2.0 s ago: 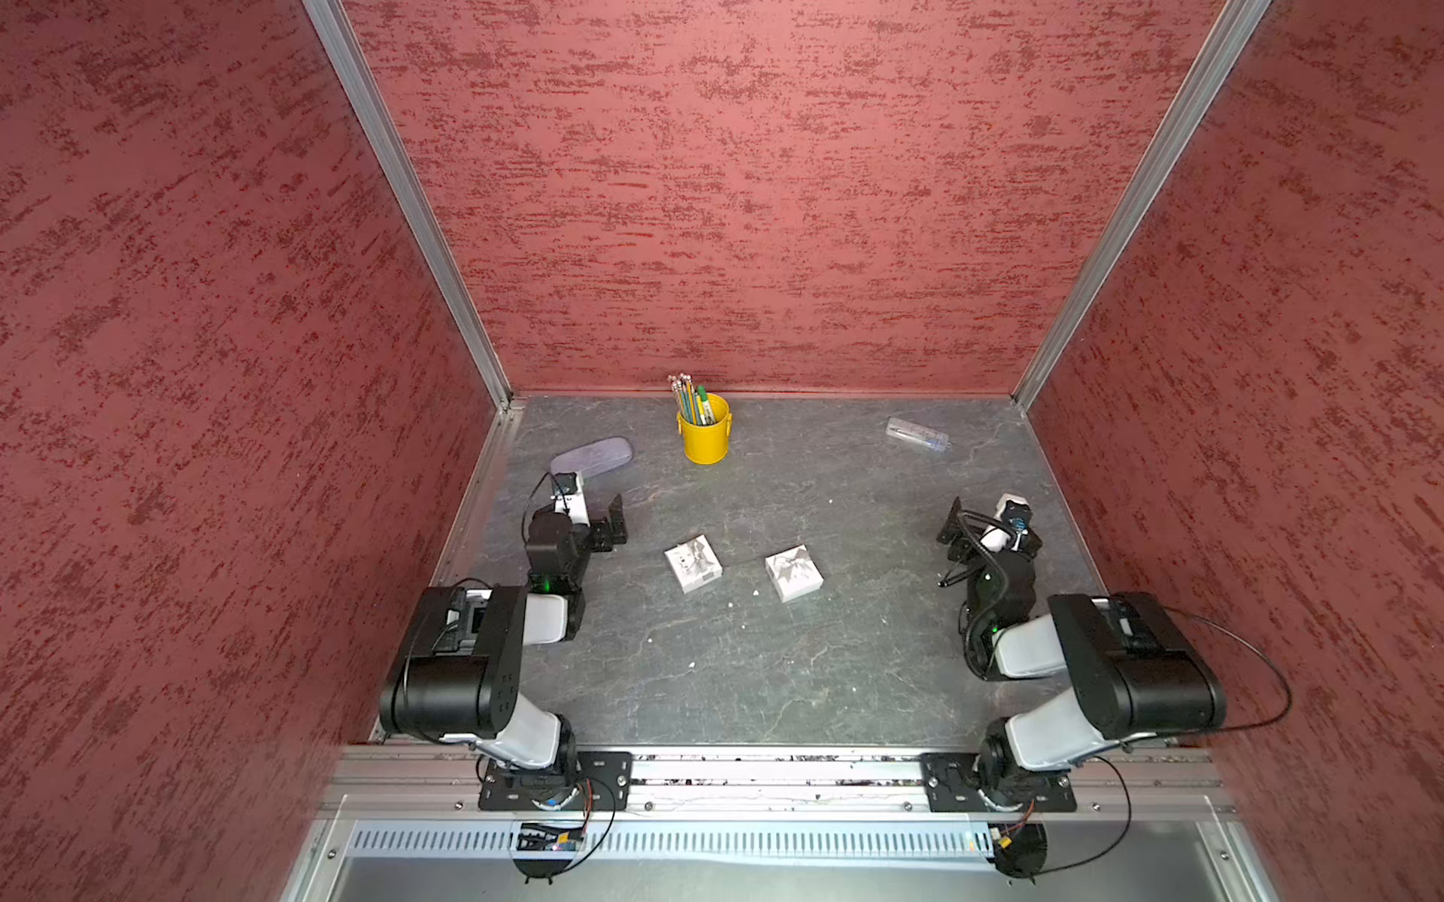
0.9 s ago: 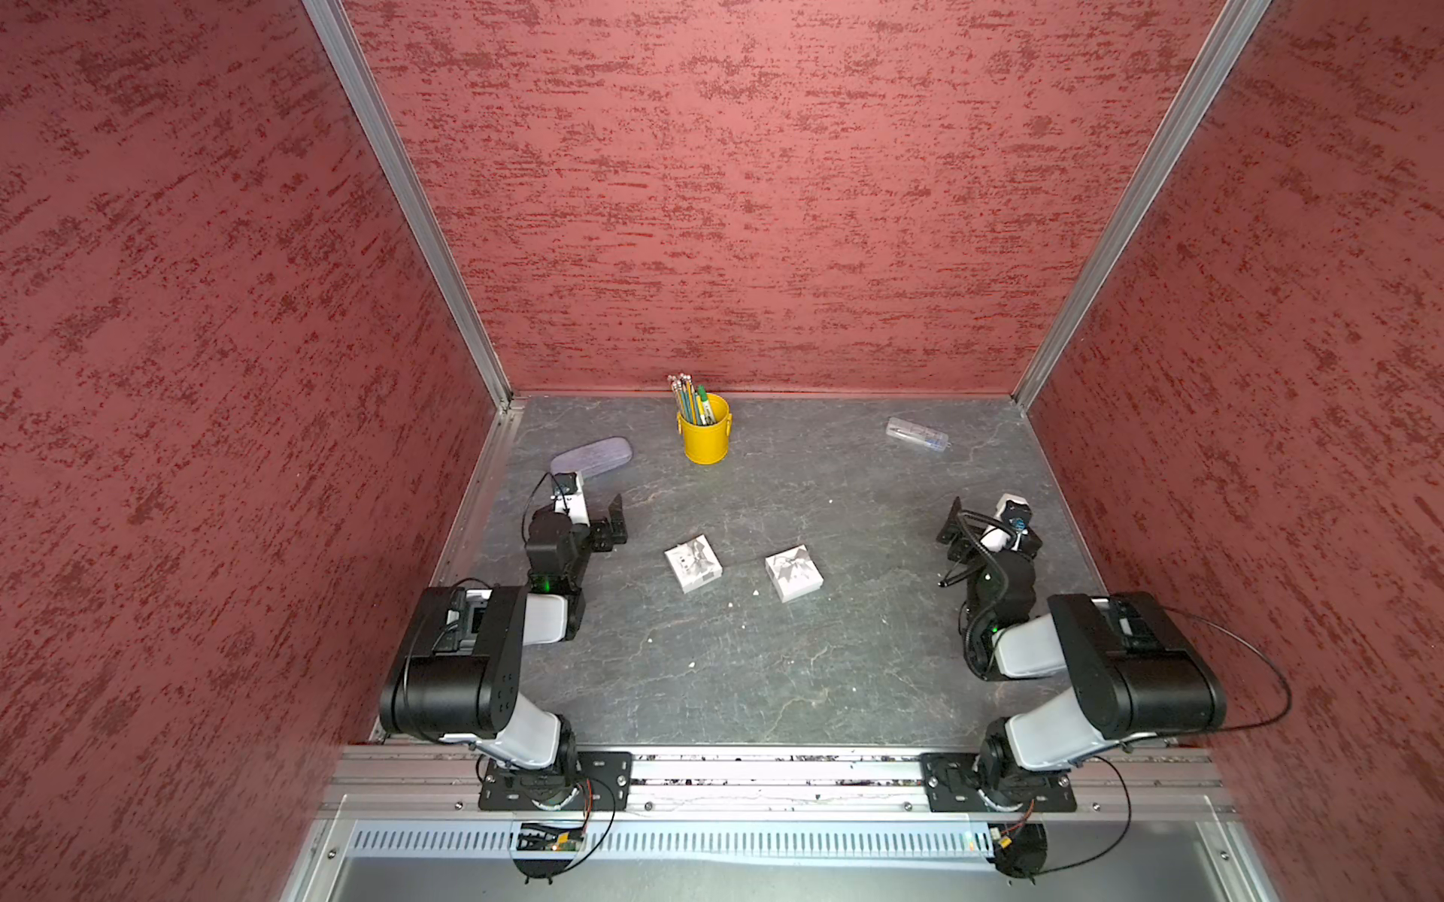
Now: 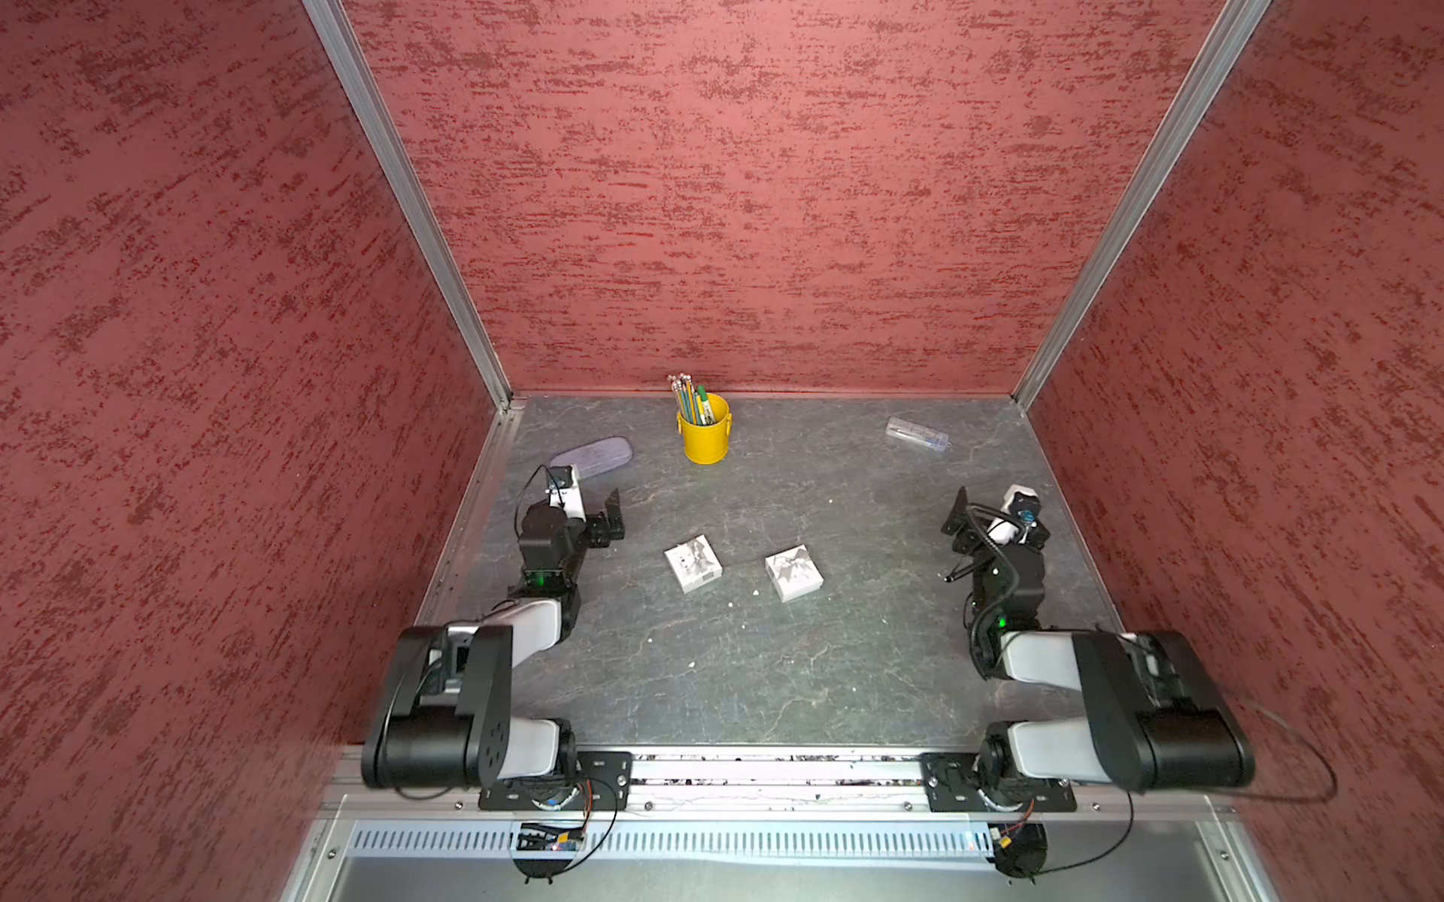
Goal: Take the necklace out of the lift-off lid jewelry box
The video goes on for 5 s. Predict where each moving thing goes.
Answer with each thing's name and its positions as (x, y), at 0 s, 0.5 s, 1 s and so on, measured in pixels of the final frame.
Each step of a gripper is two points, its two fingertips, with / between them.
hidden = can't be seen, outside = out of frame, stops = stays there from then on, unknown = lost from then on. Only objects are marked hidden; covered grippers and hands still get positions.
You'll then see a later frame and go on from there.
white box lid with bow: (792, 571) (792, 571) (792, 571) (792, 571) (792, 571) (792, 571) (792, 571) (792, 565) (797, 553) (805, 543) (801, 541)
white jewelry box base: (794, 575) (794, 575) (794, 575) (794, 575) (794, 575) (794, 575) (794, 575) (792, 570) (797, 558) (805, 548) (801, 546)
robot's left gripper: (561, 494)/(615, 492) (624, 469)/(668, 466) (747, 570)/(765, 572) (730, 585)/(747, 584) (727, 583)/(750, 583) (724, 581)/(751, 582) (720, 567)/(748, 573) (714, 565)/(750, 578) (745, 561)/(781, 606) (765, 549)/(795, 597) (766, 526)/(797, 571)
robot's right gripper: (966, 489)/(1023, 506) (896, 449)/(944, 457) (797, 534)/(844, 527) (768, 563)/(815, 550) (767, 574)/(813, 558) (769, 573)/(807, 559) (769, 575)/(810, 560) (771, 570)/(806, 556) (780, 550)/(816, 536) (786, 542)/(820, 531) (780, 536)/(814, 526)

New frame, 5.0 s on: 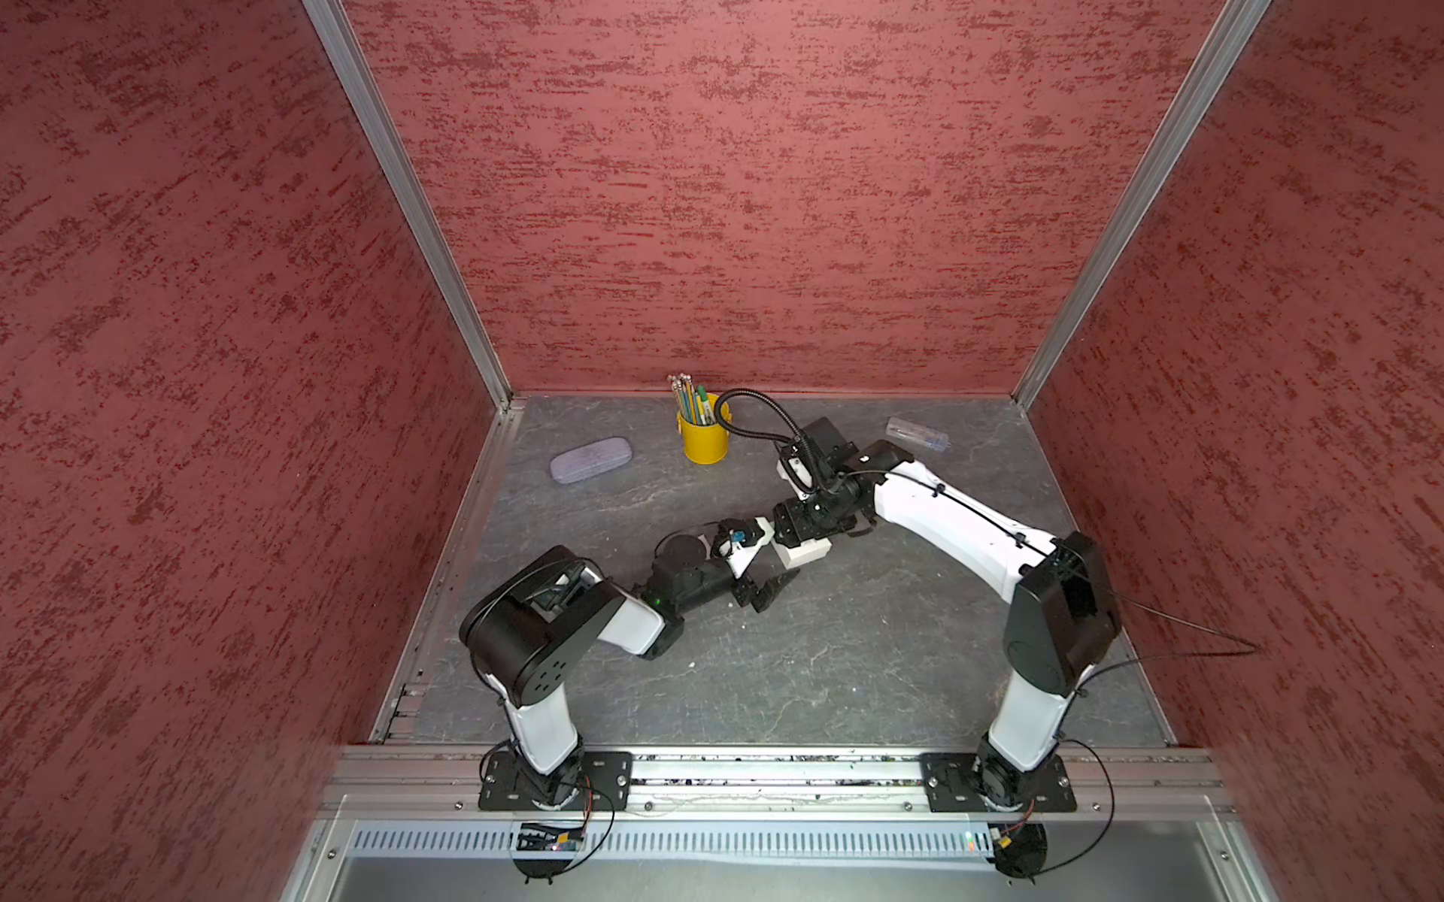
white box lid with bow: (801, 541) (799, 539) (799, 539) (808, 530) (830, 509) (886, 533) (892, 545) (894, 548) (894, 548) hidden hidden
white jewelry box base: (801, 546) (799, 543) (799, 543) (796, 543) (789, 543) (787, 542) (787, 538) (787, 542) (796, 559) (813, 584) (817, 605)
gray square insert pad: hidden hidden hidden hidden (787, 543) (787, 542) (787, 538) (787, 540) (796, 556) (813, 579) (817, 602)
thin silver necklace: hidden hidden hidden hidden (790, 541) (790, 540) (790, 535) (790, 540) (798, 556) (815, 579) (821, 600)
robot's left gripper: (766, 526)/(797, 571) (771, 533)/(795, 571) (773, 533)/(795, 568) (772, 532)/(793, 564) (766, 536)/(787, 568) (764, 537)/(784, 569) (764, 533)/(784, 567) (763, 534)/(784, 570) (769, 543)/(791, 582) (739, 556)/(774, 593) (731, 587)/(766, 596)
robot's right gripper: (780, 536)/(814, 526) (779, 536)/(814, 526) (777, 537)/(811, 527) (778, 533)/(813, 524) (805, 503)/(841, 498) (865, 527)/(910, 530) (859, 500)/(895, 504) (797, 528)/(816, 528) (805, 537)/(806, 537) (832, 564)/(833, 564) (827, 581)/(843, 580)

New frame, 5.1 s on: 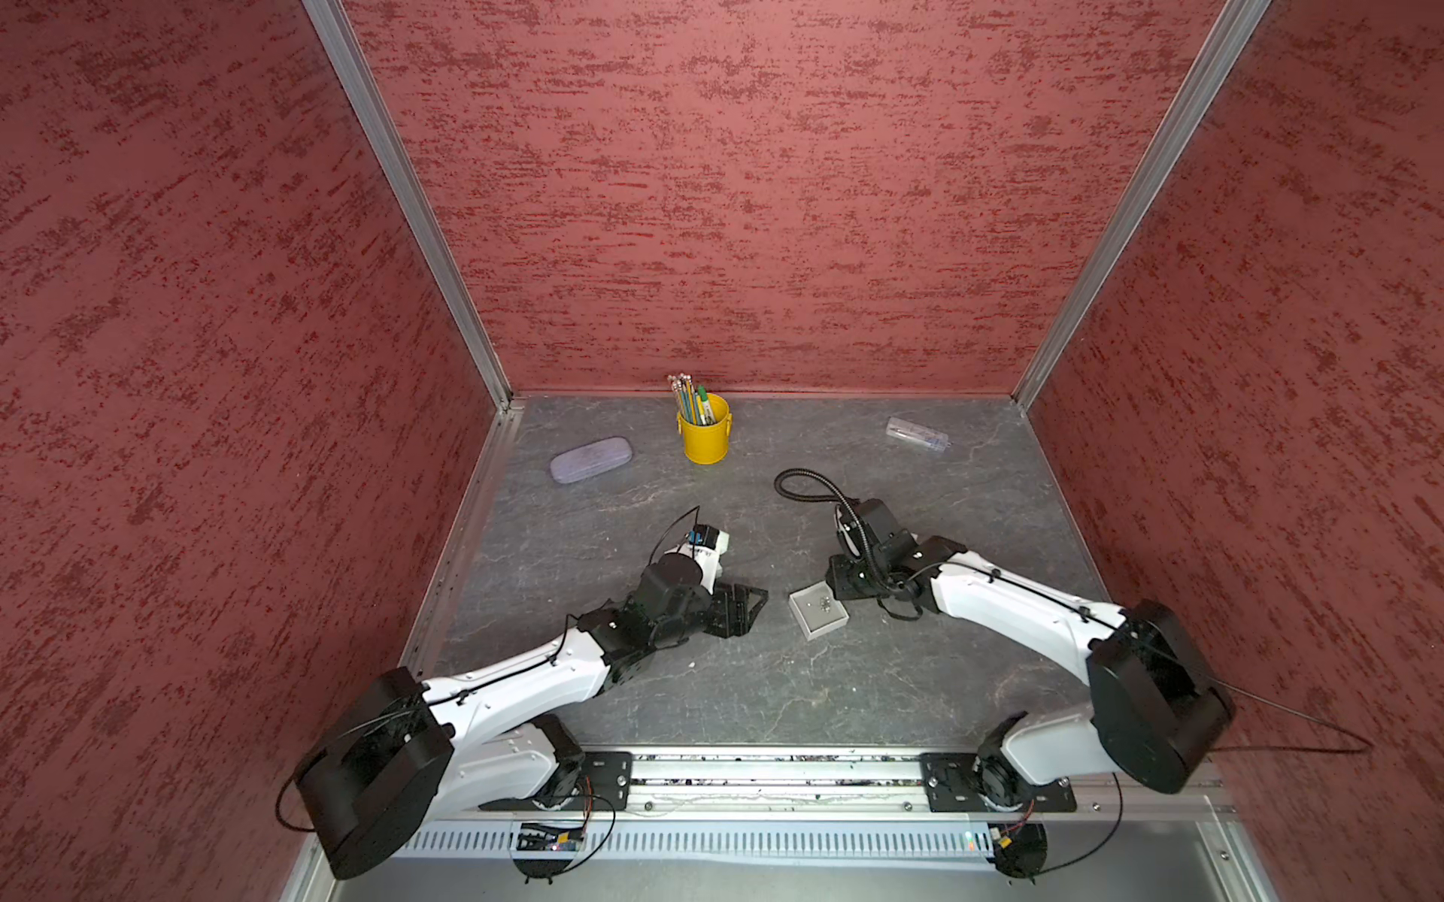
gray square insert pad: (817, 607) (819, 609) (820, 609) (822, 608) (823, 607) (820, 607) (816, 601) (814, 597) (810, 593) (809, 585) (813, 563)
robot's left gripper: (733, 590)/(766, 596) (769, 608)/(792, 607) (774, 613)/(791, 610) (771, 614)/(787, 611) (772, 613)/(788, 609) (775, 604)/(789, 600) (780, 594)/(794, 590) (772, 593)/(786, 587) stops
robot's right gripper: (827, 579)/(844, 577) (809, 593)/(830, 587) (811, 607)/(836, 598) (807, 615)/(837, 603) (810, 615)/(829, 607) (812, 611)/(822, 607) (808, 601)/(818, 598) (806, 593)/(815, 590) (803, 591)/(811, 590) (802, 585)/(809, 585) (806, 577)/(814, 577)

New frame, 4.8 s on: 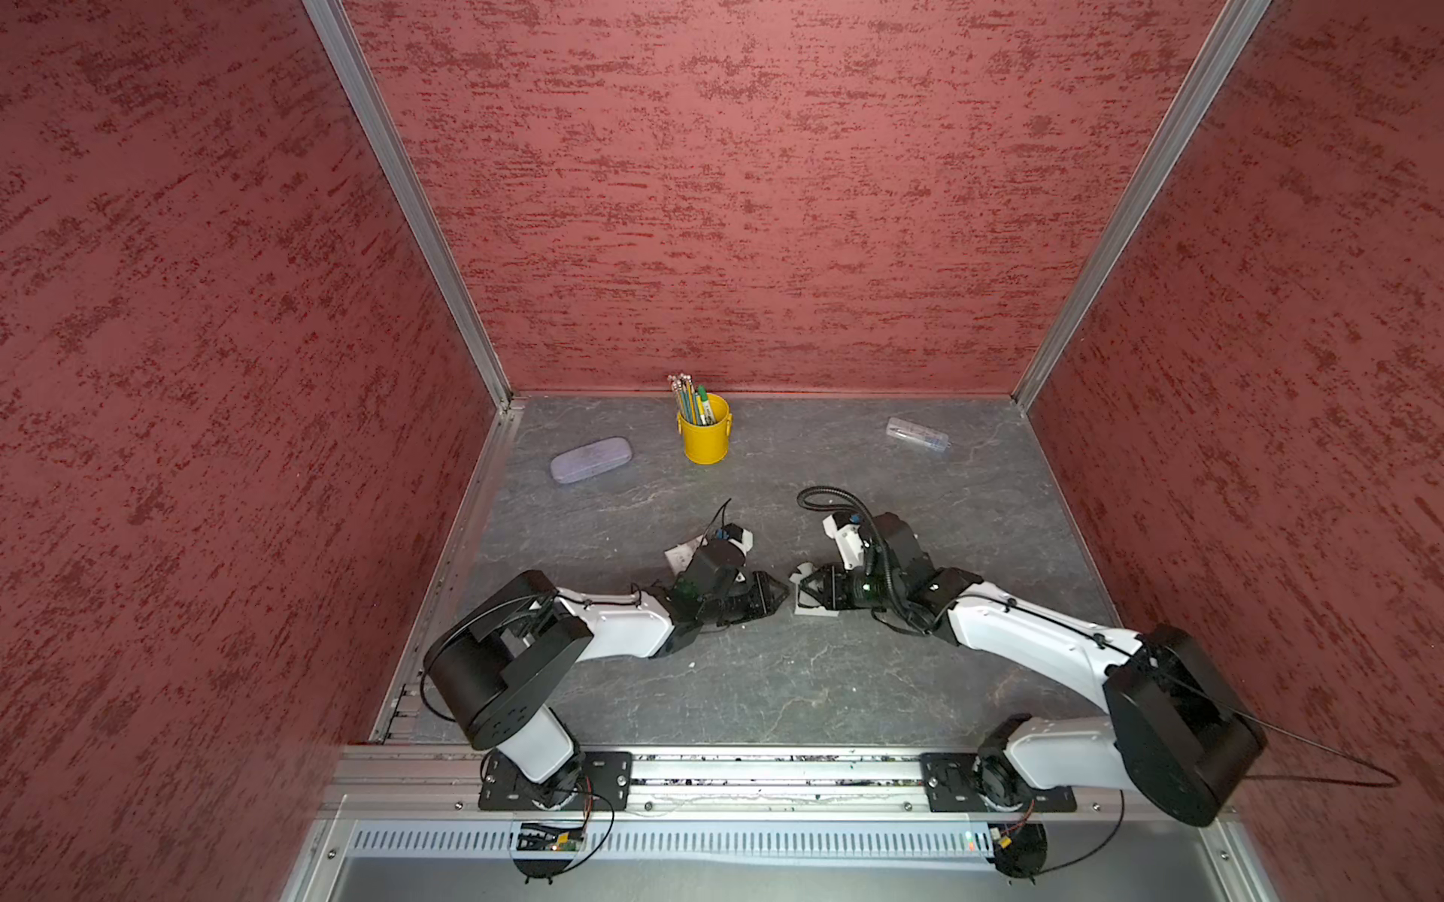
gray square insert pad: (810, 580) (820, 538) (833, 504) (833, 499) (833, 498) (834, 495) (812, 501) (820, 502) (825, 499) stops
robot's left gripper: (774, 595)/(787, 592) (767, 572)/(788, 574) (805, 535)/(829, 547) (819, 521)/(838, 529) (826, 520)/(839, 526) (828, 518)/(829, 519) (800, 521)/(801, 521) (792, 524)/(793, 525) (802, 519)/(803, 520) stops
robot's right gripper: (801, 585)/(808, 585) (815, 532)/(823, 532) (826, 501)/(835, 500) (826, 499)/(835, 499) (825, 500)/(835, 499) (822, 500)/(841, 497) (841, 493)/(868, 486) (832, 530)/(854, 518) (817, 535)/(838, 520) (809, 526)/(827, 512) (822, 515)/(822, 514)

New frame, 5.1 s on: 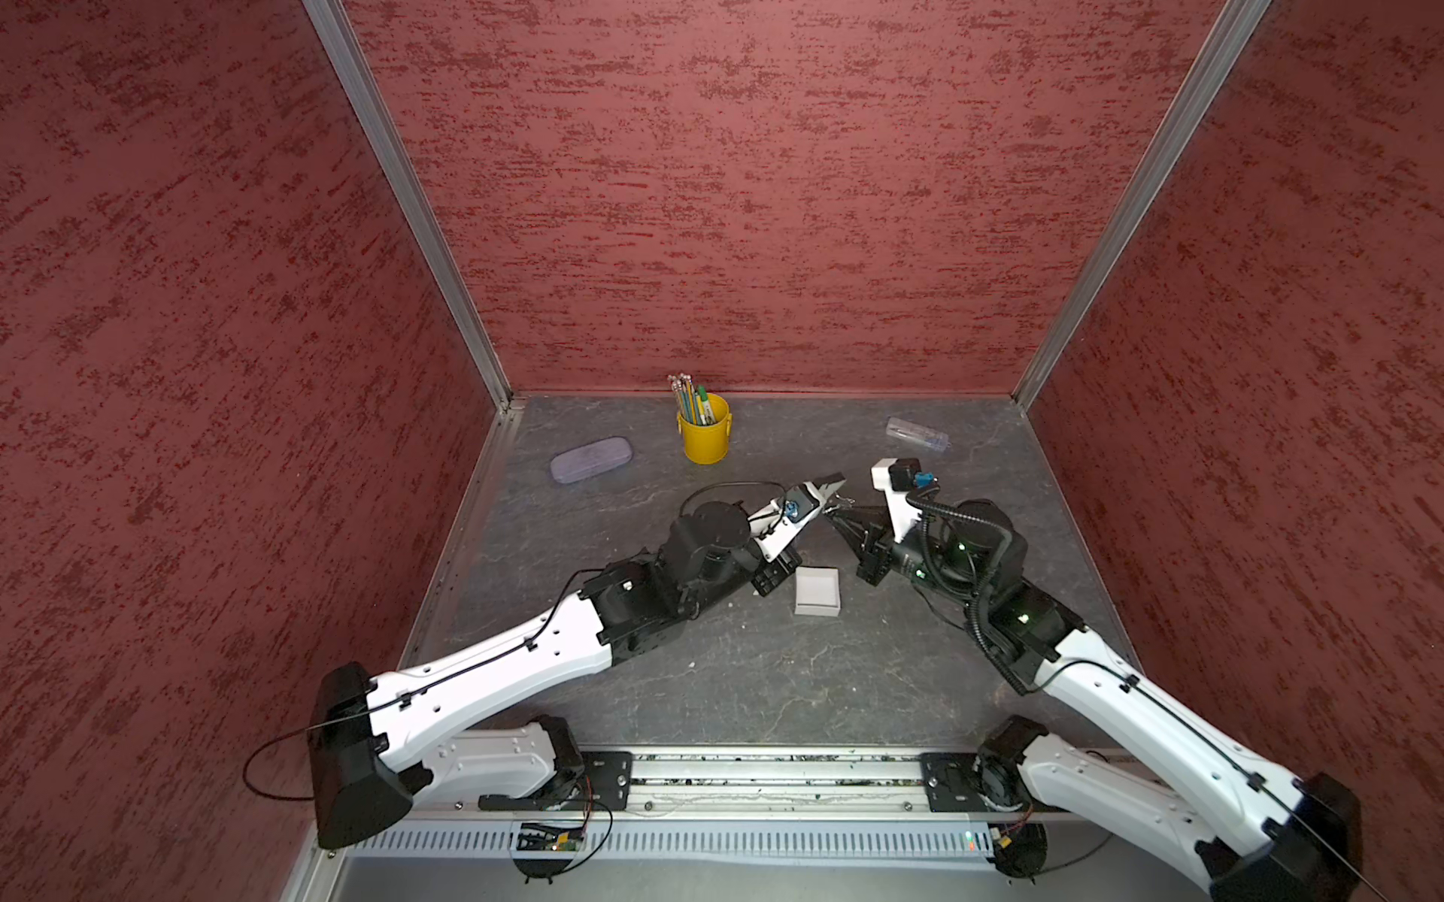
gray square insert pad: (824, 489) (815, 505) (797, 530) (781, 545) (757, 548) (748, 550) (750, 555) (754, 534) (758, 496) (770, 492) (782, 493)
thin silver necklace: (837, 501) (842, 489) (830, 471) (808, 477) (783, 489) (759, 495) (778, 497) (785, 498) (785, 498) hidden hidden
robot's left gripper: (800, 516)/(801, 517) (789, 528)/(789, 529) (781, 550)/(782, 551) (766, 565)/(767, 566) (739, 572)/(740, 572) (728, 575)/(729, 576) (732, 580)/(732, 580) (736, 571)/(737, 572) (751, 520)/(752, 521) (765, 514)/(765, 514) (760, 516)/(770, 523)
robot's right gripper: (825, 513)/(826, 512) (839, 491)/(840, 491) (833, 457)/(834, 457) (816, 450)/(817, 450) (799, 459)/(801, 459) (754, 484)/(755, 483) (791, 500)/(792, 500) (825, 482)/(844, 482) (813, 468)/(824, 461) (786, 491)/(788, 482) (784, 488)/(784, 488)

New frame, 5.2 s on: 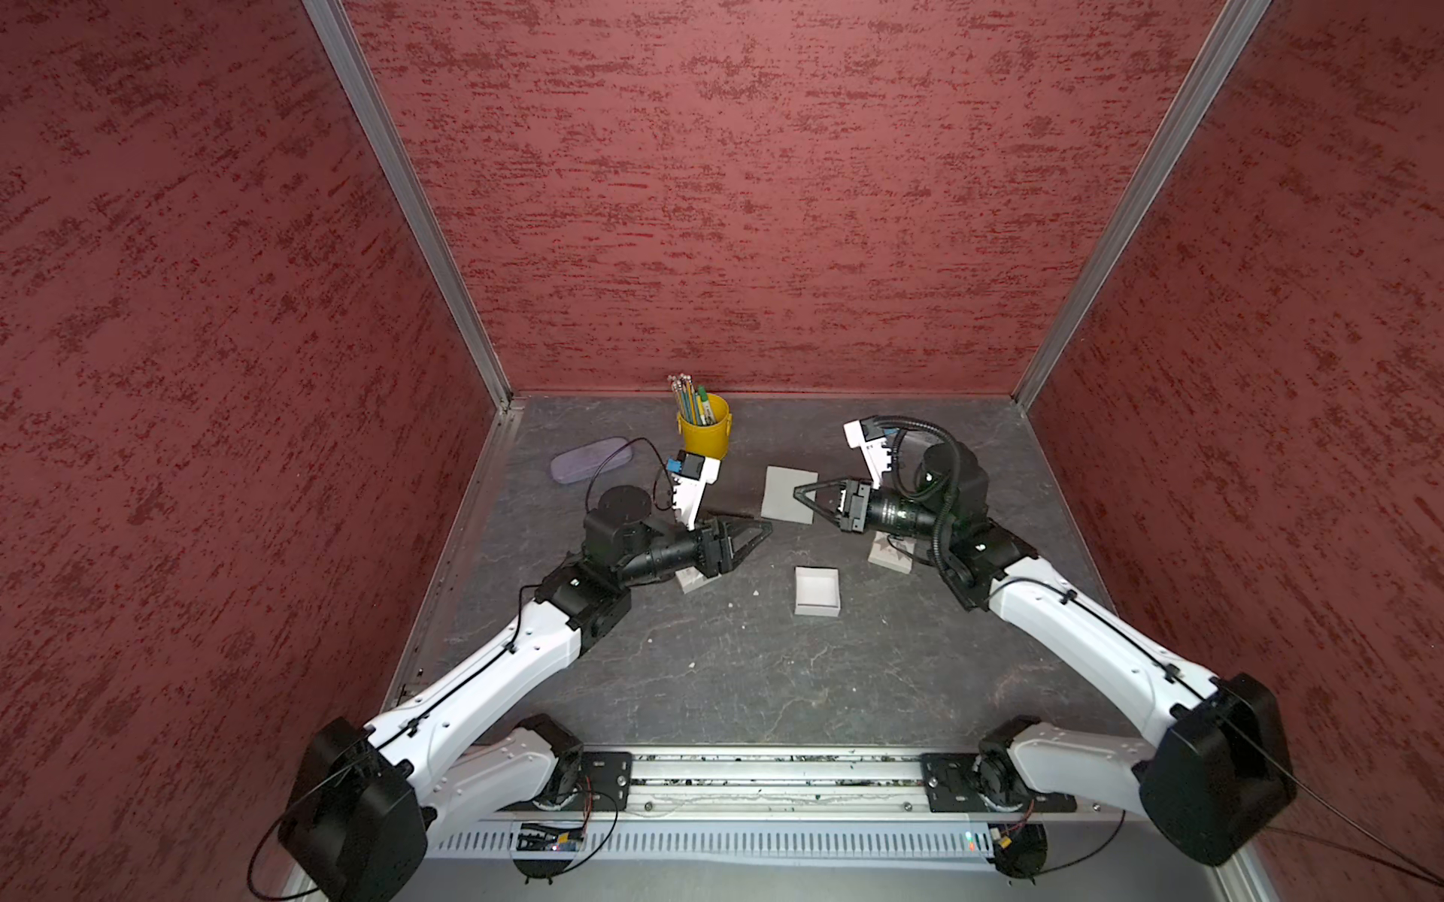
gray square insert pad: (787, 494) (827, 562) (834, 585) (830, 584) (822, 584) stops
robot's left gripper: (752, 518)/(769, 527) (763, 576)/(783, 577) (770, 583)/(781, 582) (772, 584)/(782, 582) (776, 588)/(785, 586) (785, 593)/(792, 590) stops
robot's right gripper: (796, 490)/(796, 490) (838, 573)/(839, 574) (835, 584)/(836, 584) (832, 579)/(833, 579) (826, 582)/(827, 582) (815, 585)/(815, 586) (812, 591)/(815, 592) (816, 583)/(838, 587) (828, 564)/(843, 566) (825, 588)/(830, 588) (820, 596)/(826, 596)

